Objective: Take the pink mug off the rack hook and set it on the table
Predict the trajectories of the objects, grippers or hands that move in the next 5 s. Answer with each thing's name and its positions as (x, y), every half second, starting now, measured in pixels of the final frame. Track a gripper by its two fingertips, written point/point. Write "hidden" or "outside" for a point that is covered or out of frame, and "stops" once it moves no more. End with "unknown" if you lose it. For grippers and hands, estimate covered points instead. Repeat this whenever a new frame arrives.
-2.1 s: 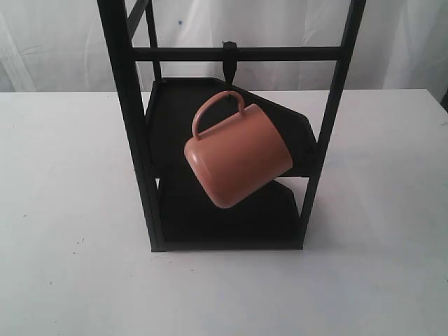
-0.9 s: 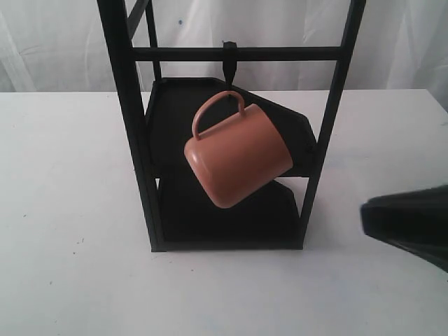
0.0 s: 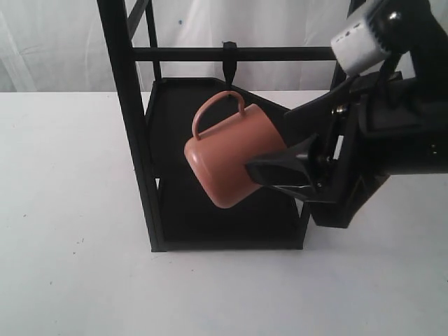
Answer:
pink mug: (237, 153) (231, 154) (227, 155) (230, 155) (226, 148) (225, 142) (238, 152) (261, 191) (285, 208) (345, 244) (356, 246)
robot's right gripper: (250, 169)/(287, 123) (229, 195)/(259, 147) (214, 197)/(241, 154) (206, 196)/(226, 168) (211, 177)/(215, 171) (199, 179)/(203, 173) (215, 191)/(219, 183) (246, 232)/(248, 223) (275, 247)/(278, 239) (340, 282)/(342, 274) (354, 288)/(356, 280)

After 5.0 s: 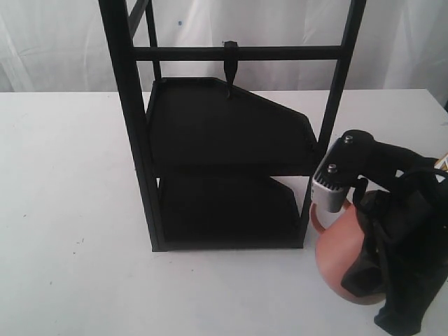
pink mug: (356, 246) (356, 246) (395, 239) (407, 258) (420, 264) (433, 251) (428, 244) (419, 258) stops
robot's right gripper: (354, 288)/(356, 280) (355, 288)/(357, 280) (392, 277)/(395, 269) (422, 298)/(428, 292) (400, 280)/(408, 276) (420, 260)/(428, 259) (408, 253)/(416, 252) (399, 272)/(406, 271) (382, 268)/(419, 261) (398, 220)/(439, 211) (411, 143)/(411, 143)

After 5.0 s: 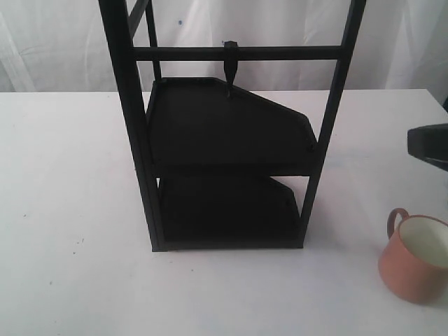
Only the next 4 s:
robot's right gripper: (411, 143)/(411, 143) (429, 140)/(429, 139) outside outside outside outside outside stops

